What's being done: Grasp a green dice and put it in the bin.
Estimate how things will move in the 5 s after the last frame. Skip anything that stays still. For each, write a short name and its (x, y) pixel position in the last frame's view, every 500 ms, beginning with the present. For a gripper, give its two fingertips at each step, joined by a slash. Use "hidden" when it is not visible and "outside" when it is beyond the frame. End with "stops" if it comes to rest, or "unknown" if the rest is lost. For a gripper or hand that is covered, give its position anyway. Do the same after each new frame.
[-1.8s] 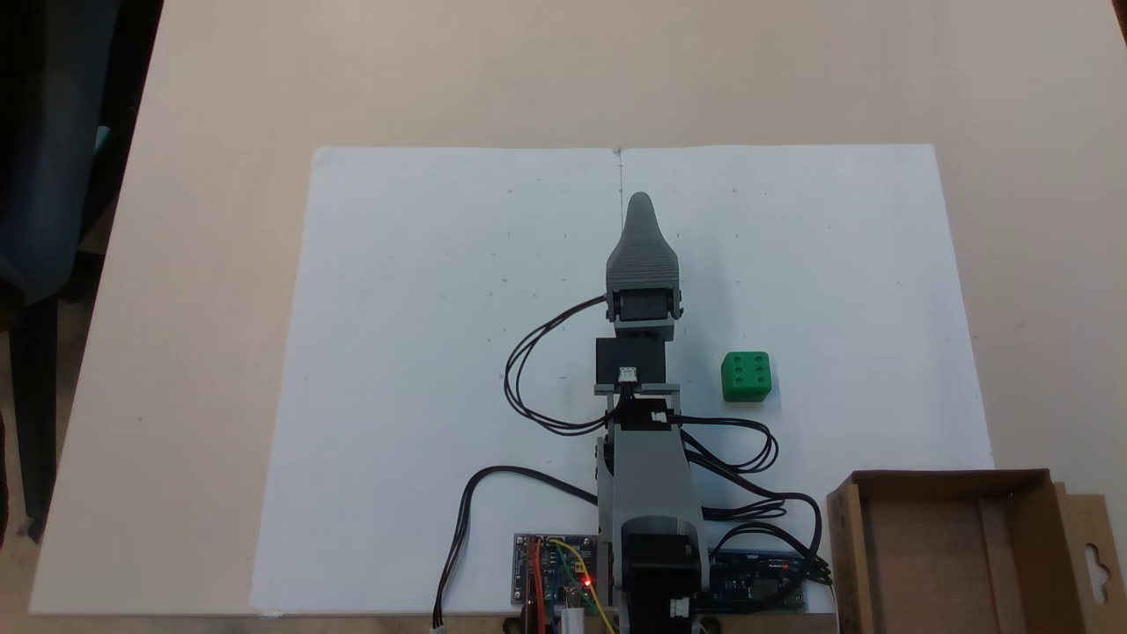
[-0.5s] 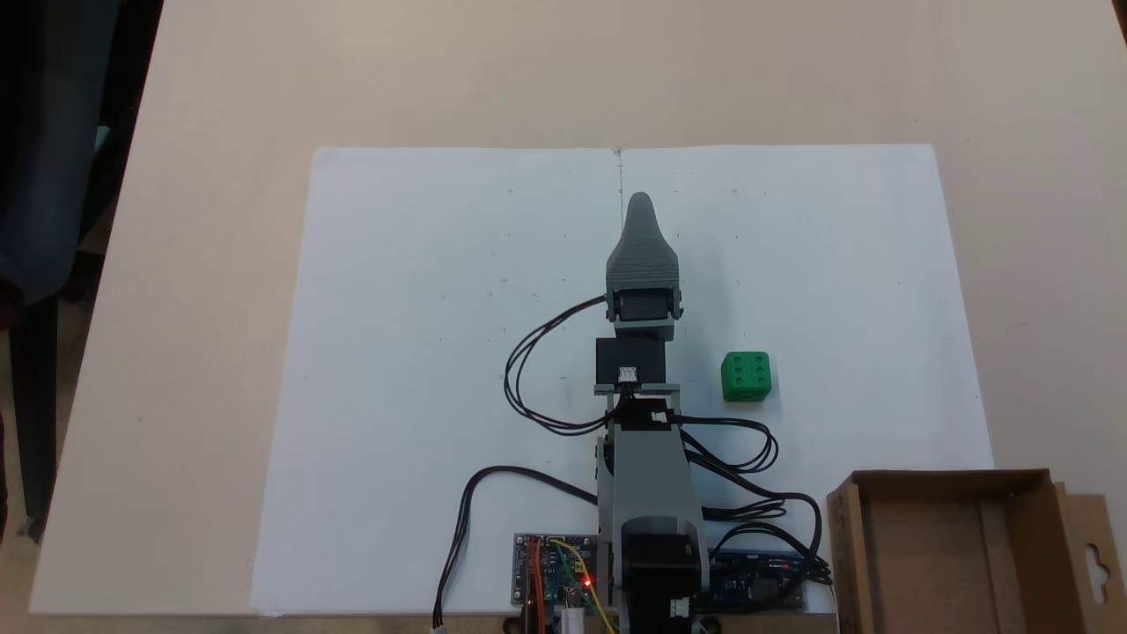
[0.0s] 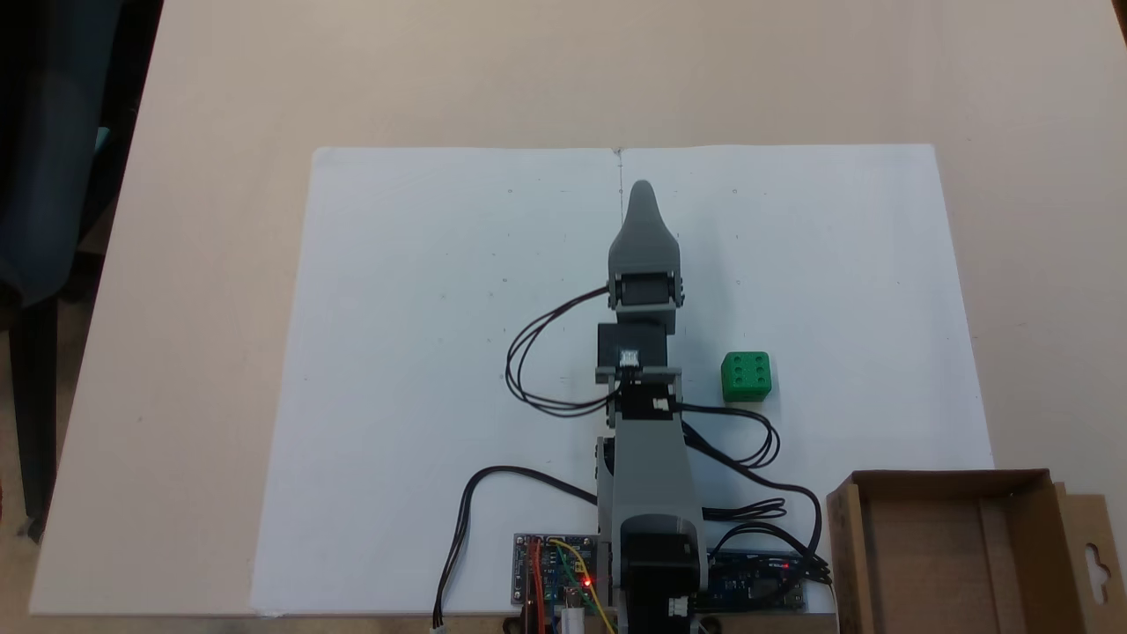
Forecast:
gray robot gripper: (641, 181)/(641, 195) (662, 192)/(660, 208) (750, 153)/(741, 181) (729, 285)/(719, 308) (727, 370)/(715, 389) (748, 382)/(732, 400) (751, 386)/(731, 407) (753, 380)/(730, 405) (756, 377)/(730, 403) (762, 380)/(733, 404) (767, 377)/(733, 403)

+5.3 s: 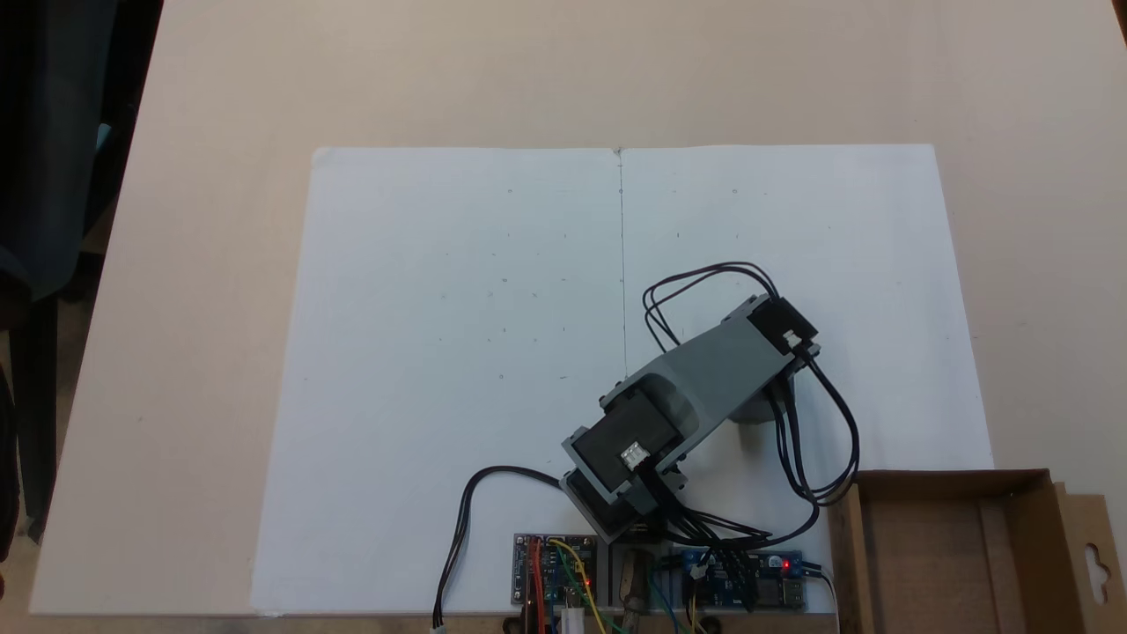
green dice: hidden hidden hidden hidden hidden hidden hidden hidden (981, 548) (947, 545) (919, 542)
gray robot gripper: (768, 373)/(731, 402) (768, 370)/(727, 400) (766, 368)/(727, 398) (764, 365)/(729, 394) (868, 356)/(825, 383) (972, 348)/(920, 371) (1060, 371)/(1002, 386) (1085, 494)/(1022, 489) (1102, 523)/(1006, 511) (1099, 440)/(1023, 441) (1057, 328)/(1004, 346)

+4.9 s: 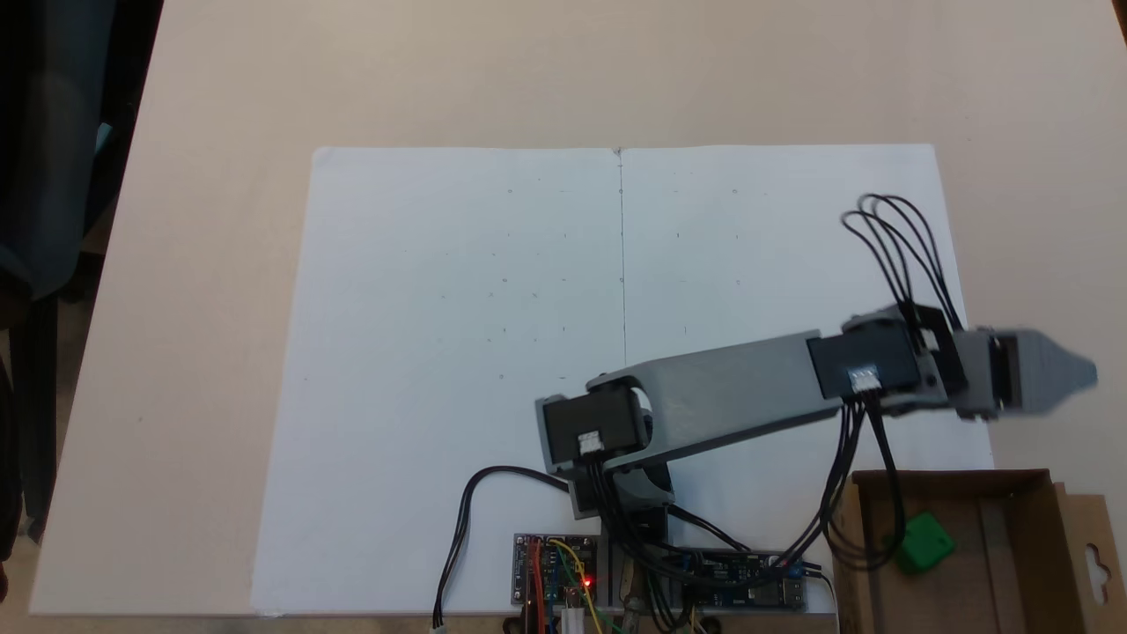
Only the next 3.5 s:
gray robot gripper: (1097, 373)/(1037, 386) (897, 146)/(870, 186) (803, 117)/(786, 156) (735, 137)/(723, 167) (667, 158)/(661, 179) (653, 173)/(645, 192) (653, 187)/(642, 204) (653, 192)/(641, 210)

